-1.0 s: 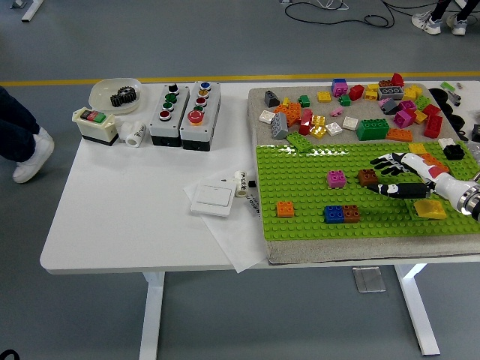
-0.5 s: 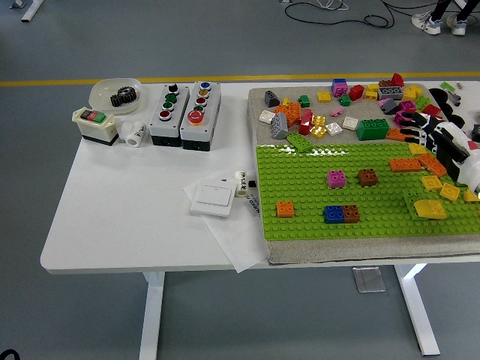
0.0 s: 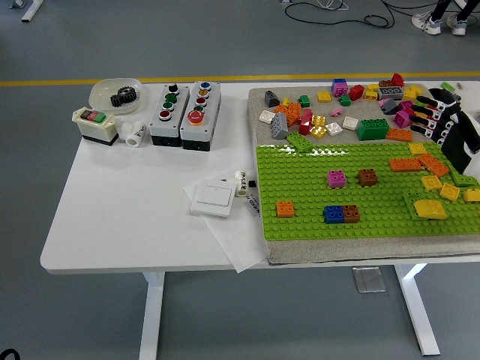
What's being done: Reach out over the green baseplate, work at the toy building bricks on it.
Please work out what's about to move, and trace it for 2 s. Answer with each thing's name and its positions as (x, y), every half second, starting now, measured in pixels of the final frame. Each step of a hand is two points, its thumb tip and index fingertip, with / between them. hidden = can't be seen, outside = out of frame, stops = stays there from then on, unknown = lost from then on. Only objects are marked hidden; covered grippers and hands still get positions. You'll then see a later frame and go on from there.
black and white five-fingered robot hand: (458, 112)/(418, 98) (452, 89)/(431, 90) (460, 88)/(431, 90) stops

